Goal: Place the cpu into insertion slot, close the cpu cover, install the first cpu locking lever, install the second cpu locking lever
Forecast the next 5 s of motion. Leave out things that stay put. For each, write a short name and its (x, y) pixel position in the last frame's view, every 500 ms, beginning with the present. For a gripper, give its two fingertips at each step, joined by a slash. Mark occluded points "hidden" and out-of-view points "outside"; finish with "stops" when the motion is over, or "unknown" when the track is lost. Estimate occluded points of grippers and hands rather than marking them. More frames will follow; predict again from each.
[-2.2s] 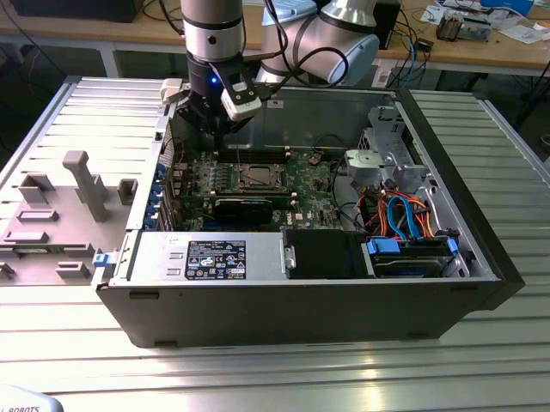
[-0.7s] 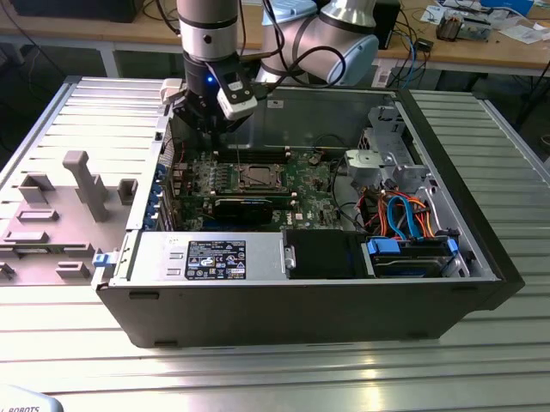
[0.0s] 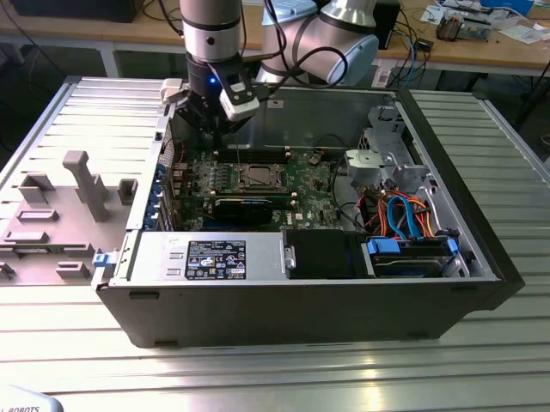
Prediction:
gripper: (219, 149)/(219, 149) (220, 149)/(219, 149) (220, 149)/(219, 149) (220, 149)/(219, 149) (220, 148)/(220, 148) (221, 145)/(220, 145) (224, 146)/(224, 146) (226, 145)/(226, 145) (228, 142)/(227, 142) (230, 141)/(230, 141) (233, 141)/(233, 141)

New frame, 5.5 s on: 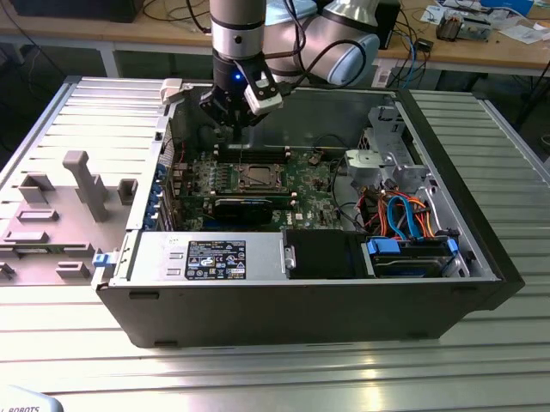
thin metal CPU locking lever: (241, 153) (246, 154) (251, 155) stops
gripper: (238, 141)/(238, 141) (241, 141)/(240, 141) (243, 142)/(243, 142) (245, 142)/(245, 142) (247, 142)/(246, 142) (248, 142)/(248, 142) (250, 143)/(249, 143) stops

